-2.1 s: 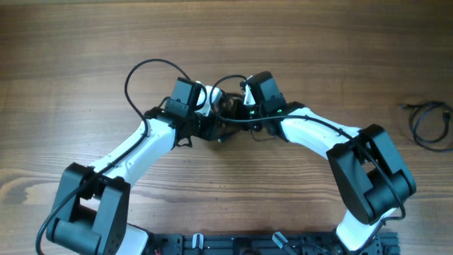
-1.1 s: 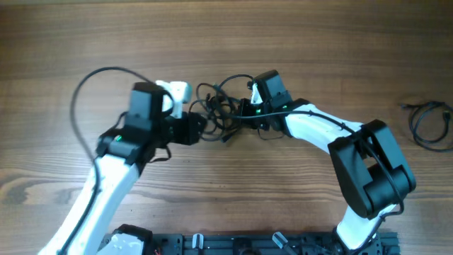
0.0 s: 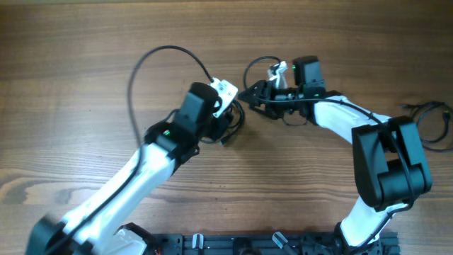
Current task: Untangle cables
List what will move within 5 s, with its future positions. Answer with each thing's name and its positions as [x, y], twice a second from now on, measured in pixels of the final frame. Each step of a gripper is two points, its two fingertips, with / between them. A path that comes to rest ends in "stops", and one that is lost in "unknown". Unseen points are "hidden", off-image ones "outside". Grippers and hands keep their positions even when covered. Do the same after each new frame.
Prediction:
long black cable: [225, 122] [224, 122] [224, 122] [214, 119] [213, 119] [214, 121] [213, 119] [219, 110] [230, 99] [218, 107] [217, 111]
short black cable: [228, 123] [226, 124] [226, 124] [216, 123] [214, 124] [214, 125] [214, 124] [218, 116] [224, 104] [212, 113] [211, 116]
robot's left gripper: [210, 99]/[228, 113] [203, 100]/[221, 115] [213, 109]/[213, 109] [211, 108]/[212, 108] [206, 105]/[206, 105] [208, 109]/[208, 109] [211, 108]/[211, 108] [173, 82]/[173, 82] [106, 78]/[108, 78] [198, 104]/[202, 103] [199, 110]/[203, 109]
robot's right gripper: [239, 97]/[249, 106] [267, 105]/[281, 121] [252, 114]/[267, 127] [221, 103]/[232, 112] [214, 99]/[223, 111] [212, 106]/[217, 112] [226, 112]/[227, 113] [228, 101]/[229, 101] [263, 107]/[263, 107] [245, 103]/[245, 103] [242, 105]/[242, 105]

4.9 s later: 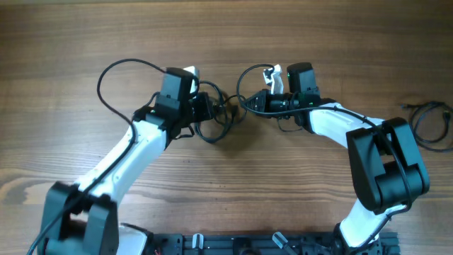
long black cable: [219, 110] [209, 115] [212, 114] [214, 113] [215, 115] [211, 118] [211, 119] [211, 119] [210, 119] [210, 117] [195, 111]
short black cable: [213, 115] [204, 117] [206, 119] [207, 120] [208, 122] [199, 123] [199, 124] [199, 124] [198, 124] [199, 121] [188, 116]
robot's left gripper: [207, 104]/[212, 103] [159, 118]/[164, 116] [149, 123]/[152, 121] [153, 99]/[162, 95] [201, 111]/[209, 109] [182, 114]/[188, 112] [197, 103]/[205, 101] [199, 119]/[205, 117] [198, 120]/[206, 116] [202, 118]/[202, 118] [171, 90]/[171, 90]
robot's right gripper: [242, 105]/[242, 105] [248, 110]/[249, 110] [253, 110]/[253, 110] stops

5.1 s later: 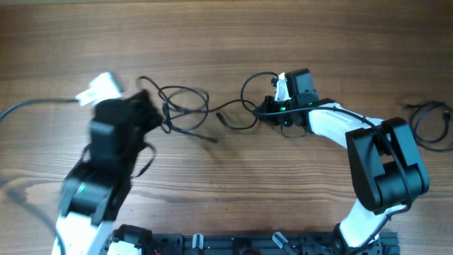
long black cable: [191, 109] [161, 111] [180, 108] [202, 115] [219, 114] [228, 113] [228, 113] [225, 114] [220, 118] [215, 122] [206, 122]
short black cable: [185, 115] [182, 115] [246, 101] [251, 113] [253, 117] [253, 117] [253, 117] [252, 116] [247, 111] [240, 116] [232, 113]
robot's left gripper: [147, 92]/[147, 92] [63, 118]/[63, 117] [64, 123]/[64, 123] [126, 115]/[126, 114] [145, 101]/[145, 101] [158, 101]/[158, 101] [156, 101]/[156, 101] [161, 101]/[161, 101] [185, 106]/[190, 105] [183, 119]/[202, 107] [192, 119]/[209, 108]
robot's right gripper: [255, 113]/[255, 113] [262, 112]/[262, 112] [315, 101]/[318, 104] [305, 95]/[328, 112] [310, 72]/[320, 101] [320, 70]/[311, 104] [320, 77]/[318, 111] [251, 99]/[270, 103] [238, 104]/[239, 104] [234, 108]/[234, 108] [215, 112]/[215, 112]

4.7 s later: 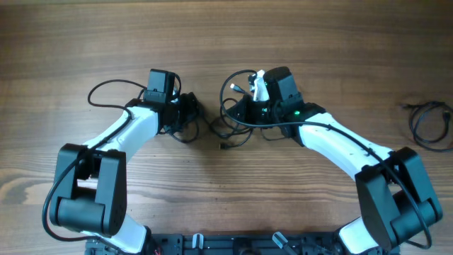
long black cable: [212, 123] [202, 121] [192, 119] [200, 119] [212, 118] [217, 115] [191, 103] [194, 98] [195, 98] [199, 105] [203, 112]
short black cable: [236, 119] [229, 108] [222, 98] [226, 98] [234, 102] [244, 102] [269, 85] [269, 86] [271, 88] [274, 91] [287, 97]
robot's left gripper: [185, 120]/[204, 108] [195, 118]/[207, 110] [183, 114]/[184, 113] [172, 115]/[177, 110] [165, 113]/[165, 113] [153, 123]/[154, 123] [125, 128]/[125, 127] [131, 123]/[131, 122] stops
robot's right gripper: [226, 114]/[226, 114] [209, 110]/[209, 110] [223, 107]/[223, 107] [234, 115]/[234, 115] [268, 128]/[268, 128] [315, 119]/[315, 119] [329, 106]/[345, 121] [279, 112]/[282, 113] [249, 117]/[253, 119] [273, 109]/[280, 114] [297, 109]/[312, 117]

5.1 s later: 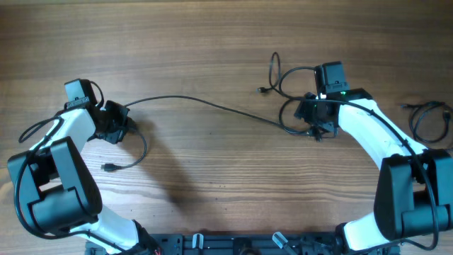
long black cable: [204, 113] [207, 113] [211, 113] [206, 101] [201, 91] [197, 91] [201, 91] [195, 88] [188, 86] [188, 89] [188, 93]
short black cable: [290, 98] [297, 100] [304, 101] [287, 97] [270, 95] [255, 99] [248, 101] [248, 101] [248, 101] [244, 102] [238, 103]
robot's left gripper: [132, 122]/[133, 122] [133, 122]/[133, 122] [135, 122]/[136, 121] [135, 121]/[136, 120] [140, 120]/[153, 97] [143, 133]/[169, 112] [157, 88]/[171, 75] [216, 110]/[225, 102] [228, 113]/[232, 110] [229, 120]/[231, 118] [208, 120]/[208, 120]
robot's right gripper: [300, 112]/[315, 120] [303, 115]/[327, 127] [306, 119]/[334, 130] [310, 125]/[316, 128] [284, 116]/[284, 116] [266, 119]/[267, 119] [266, 118]/[267, 118] [266, 118]/[267, 118] [266, 118]/[267, 118] [266, 118]/[267, 118] [263, 111]/[264, 111]

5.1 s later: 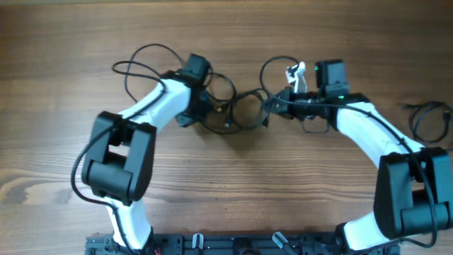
long black cable: [188, 94] [190, 98] [162, 97] [131, 92] [138, 94] [142, 96] [156, 96] [198, 76] [218, 70] [205, 84] [205, 92]
short black cable: [237, 103] [280, 87] [318, 86] [347, 91] [348, 93] [366, 97] [391, 103] stops
robot's left gripper: [198, 118]/[198, 118] [156, 115]/[156, 115] [134, 119]/[134, 119] [150, 109]/[150, 109] [165, 108]/[165, 108] [167, 108]/[167, 108] [192, 106]/[192, 106] [242, 38]/[242, 38] [211, 82]/[211, 82] [193, 90]/[193, 89] [206, 105]/[209, 104]
robot's right gripper: [262, 103]/[262, 103] [319, 77]/[319, 77] [368, 107]/[368, 107] [366, 104]/[378, 119] [343, 79]/[345, 80] [351, 94]/[351, 94] [365, 92]/[367, 93] [334, 79]/[335, 81] [335, 81]/[336, 82] [309, 86]/[310, 87] [283, 93]/[295, 98]

